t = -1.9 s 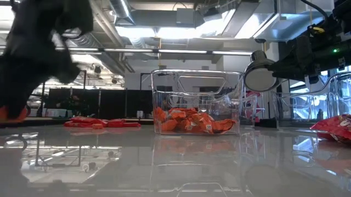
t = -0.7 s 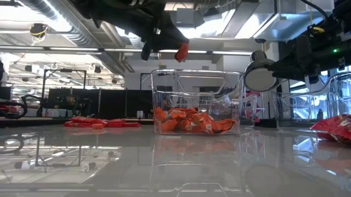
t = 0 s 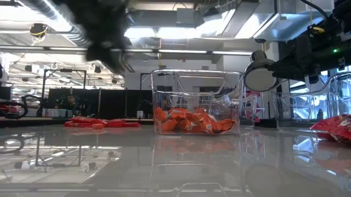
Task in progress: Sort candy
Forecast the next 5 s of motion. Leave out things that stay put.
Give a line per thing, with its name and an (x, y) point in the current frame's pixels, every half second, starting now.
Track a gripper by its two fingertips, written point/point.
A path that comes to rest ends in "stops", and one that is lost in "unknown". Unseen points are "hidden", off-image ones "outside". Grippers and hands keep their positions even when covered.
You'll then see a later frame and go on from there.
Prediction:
orange wrapped candy: hidden hidden hidden hidden hidden hidden hidden (157, 65) (184, 91) (197, 109) (198, 109)
robot's left gripper: (118, 72)/(126, 60) (27, 91)/(36, 93) outside/(8, 108) outside outside outside (37, 105)/(37, 105) (160, 63)/(161, 60) (183, 58)/(187, 51) (110, 72)/(115, 64) (39, 103)/(30, 103)

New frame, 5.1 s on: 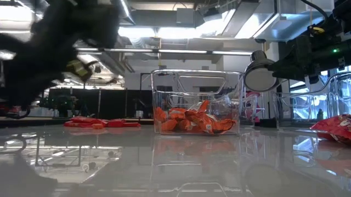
orange wrapped candy: hidden hidden hidden hidden (69, 88) (169, 56) (184, 76) (178, 116) stops
robot's left gripper: (19, 109)/(5, 109) outside outside outside (65, 89)/(64, 89) (185, 47)/(187, 45) (191, 64)/(193, 63) (185, 66)/(193, 58) (135, 64)/(145, 61) (111, 89)/(123, 89) (115, 108)/(128, 106)

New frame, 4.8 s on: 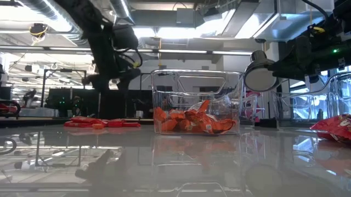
red wrapped candy bar: (115, 124) (115, 124) (115, 124) (114, 123) (144, 68) (166, 38) (182, 38) (187, 34) (190, 29) (191, 26) (194, 36)
robot's left gripper: (113, 102)/(126, 101) (112, 116)/(126, 114) (113, 124)/(126, 123) (118, 123)/(125, 122) (143, 75)/(148, 70) (170, 36)/(174, 28) (185, 37)/(190, 30) (192, 36)/(197, 28) (193, 31)/(198, 24) (167, 26)/(175, 16) (128, 64)/(137, 56)
robot's right gripper: (268, 70)/(272, 75) (268, 70)/(272, 75) (268, 70)/(273, 76) (268, 70)/(273, 76) (266, 44)/(267, 55) (260, 33)/(259, 45) (221, 38)/(224, 49) (182, 32)/(189, 42) (185, 36)/(186, 37) (187, 32)/(187, 32) (193, 43)/(194, 43)

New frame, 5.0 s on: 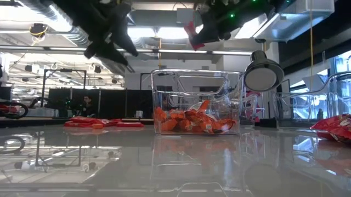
red wrapped candy bar: (194, 36) (212, 58) (224, 71) (229, 100) (233, 123) stops
red wrapped candy bar: (130, 125) (130, 125) (130, 125) (130, 125) (130, 125) (130, 125) (130, 124) (131, 122) (133, 112) (144, 59) (153, 17)
robot's left gripper: (128, 64)/(137, 56) (127, 70)/(136, 62) (126, 69)/(136, 62) (126, 69)/(136, 62) (126, 70)/(135, 62) (124, 90)/(133, 87) (128, 112)/(134, 112) (126, 128)/(130, 128) (128, 128)/(131, 128) (147, 75)/(148, 74) (159, 19)/(159, 15)
robot's right gripper: (193, 43)/(194, 43) (213, 63)/(214, 63) (225, 76)/(226, 76) (222, 84)/(223, 85) (213, 61)/(218, 65) (194, 43)/(195, 51) (190, 55)/(190, 62) (191, 58)/(191, 65) (193, 60)/(192, 67) (184, 47)/(186, 53) (164, 1)/(164, 16)

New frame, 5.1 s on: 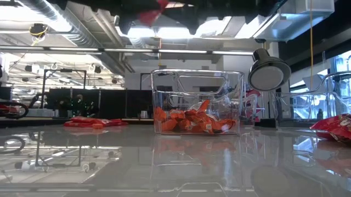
red wrapped candy bar: (154, 11) (170, 115) (173, 121) (172, 123) (171, 124) (172, 116) (174, 103) (179, 85) (191, 68) (207, 61) (215, 81)
clear plastic bin: (197, 102) (197, 102) (197, 102) (197, 102) (196, 102) (193, 102) (190, 102) stops
robot's left gripper: (159, 12)/(160, 8) (157, 17)/(157, 13) (151, 33)/(152, 25) (138, 55)/(140, 46) (138, 56)/(139, 47) stops
robot's right gripper: outside/(162, 13) (160, 3)/(159, 16) (180, 69)/(177, 76) (174, 109)/(169, 110) (175, 124)/(172, 124) (169, 122)/(169, 122) (171, 100)/(171, 100) (180, 68)/(180, 68) (193, 55)/(193, 55) (210, 46)/(210, 46) (212, 75)/(212, 75)

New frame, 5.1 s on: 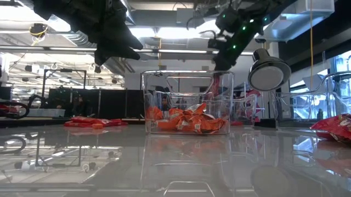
red wrapped candy bar: (99, 122) (99, 122) (99, 122) (99, 122) (100, 122) (100, 122) (101, 121) (101, 120) (105, 114) (118, 84) (118, 60)
robot's left gripper: (139, 57)/(141, 49) (139, 57)/(141, 49) (139, 59)/(142, 52) (133, 70)/(139, 66) (100, 112)/(115, 111) (97, 126)/(112, 127) (97, 126)/(108, 128) (99, 127)/(106, 128) (107, 117)/(114, 116) (124, 87)/(130, 84) (127, 64)/(131, 57)
robot's right gripper: (212, 78)/(212, 78) (210, 88)/(210, 88) (201, 77)/(206, 77) (181, 40)/(177, 50) (165, 59)/(163, 67) (163, 57)/(161, 66) (165, 60)/(164, 68) (165, 60)/(164, 69) (167, 58)/(166, 66) (186, 39)/(179, 49) (176, 45)/(174, 52)

